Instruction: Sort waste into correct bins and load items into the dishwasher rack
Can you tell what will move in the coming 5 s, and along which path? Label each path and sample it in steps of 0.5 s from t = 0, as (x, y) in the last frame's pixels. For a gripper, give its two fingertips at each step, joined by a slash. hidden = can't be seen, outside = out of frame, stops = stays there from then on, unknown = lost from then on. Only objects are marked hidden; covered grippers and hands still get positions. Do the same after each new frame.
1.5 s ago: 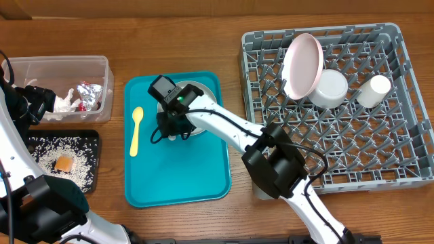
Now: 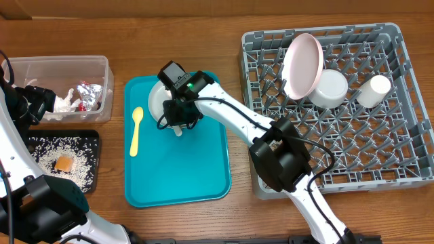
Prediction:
pale grey plastic knife: (172, 111) (171, 111) (169, 111) (167, 111) (165, 112) (172, 109) (190, 106) (217, 101) (243, 97) (254, 95) (254, 95)
robot's right gripper: (174, 122)/(177, 122) (171, 122)/(180, 120) (165, 124)/(175, 122) (166, 126)/(175, 124) (167, 123)/(169, 123) (170, 124)/(171, 123) (208, 86)/(209, 86) (261, 63)/(262, 63) (251, 76)/(271, 77) (212, 74)/(230, 73) (174, 104)/(192, 100)

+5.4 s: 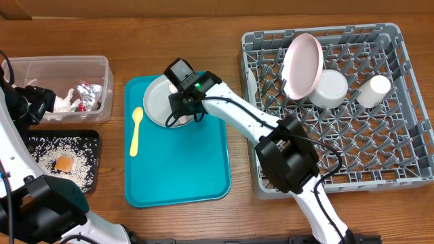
pale pink plastic fork: (178, 101) hidden hidden hidden hidden hidden hidden hidden hidden (269, 62) (265, 65)
robot's right gripper: (177, 109)/(194, 105) (174, 115)/(187, 112) (175, 115)/(188, 111) (177, 115)/(190, 110) (178, 115)/(183, 114) (180, 116)/(184, 114) (180, 116)/(184, 115) (179, 101)/(184, 100) (242, 75)/(247, 74) (270, 74)/(275, 74) (256, 76)/(277, 75)

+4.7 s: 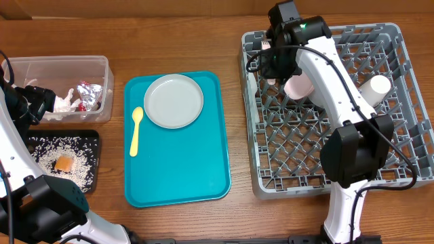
grey plate: (173, 101) (173, 101) (173, 101) (173, 101) (173, 101) (173, 107) (183, 102) (237, 62) (277, 65) (328, 92) (336, 118)
pale pink plastic fork: (269, 62) (262, 67) (256, 72) (256, 72) (256, 72) (256, 72) (256, 72) (256, 72) hidden (256, 72) (256, 72)
robot's right gripper: (268, 74)/(272, 74) (254, 76)/(276, 75) (213, 81)/(239, 77) (180, 105)/(208, 101) (190, 113)/(206, 113) (197, 116)/(199, 116) (208, 104)/(209, 104) (286, 71)/(286, 71) (318, 73)/(318, 73) (384, 112)/(384, 112) (378, 134)/(378, 134)

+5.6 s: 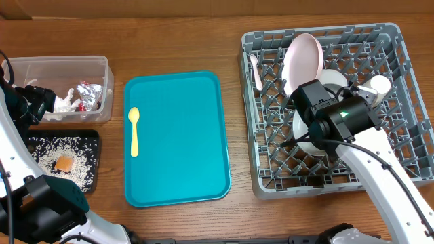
grey plate: (319, 124) (319, 128) (320, 132) (322, 132) (323, 132) (317, 134) stops
robot's right gripper: (357, 132)/(357, 132) (361, 131)/(361, 131) (353, 139)/(357, 140) (337, 123)/(379, 136) (376, 119)/(376, 119) (347, 129)/(347, 130) (354, 104)/(357, 106) (286, 89)/(315, 90) (172, 123)/(201, 107) (138, 149)/(164, 129) (127, 133)/(142, 125)

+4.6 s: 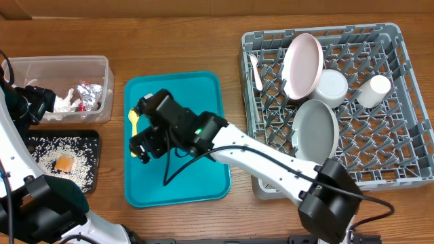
yellow plastic spoon: (134, 131) (134, 131) (134, 131) (134, 131) (134, 131) (134, 131) (135, 132) (153, 125) (162, 122) stops
robot's right gripper: (133, 149)/(160, 130) (130, 128)/(134, 126) (127, 126)/(127, 126) (130, 135)/(130, 135) (130, 140)/(130, 140) (131, 143)/(131, 143) (135, 147)/(135, 147) (165, 114)/(165, 114) (165, 86)/(196, 80) (156, 102)/(188, 104) (149, 110)/(181, 115)

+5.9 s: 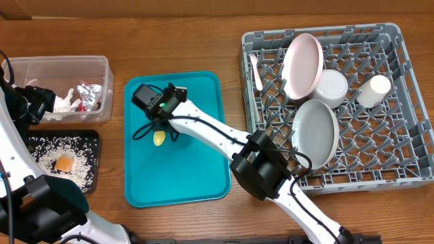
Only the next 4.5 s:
yellow plastic spoon: (163, 122) (164, 123) (162, 122) (160, 122) (163, 124) (169, 119) (172, 117) (174, 119) (188, 119) (202, 118)
robot's right gripper: (167, 123)/(188, 125) (175, 125)/(196, 126) (147, 124)/(165, 124) (153, 128)/(170, 127) (160, 129)/(177, 128) (172, 126)/(188, 123) (169, 123)/(179, 118) (177, 123)/(178, 123) (178, 113)/(179, 113) (192, 90)/(204, 86)

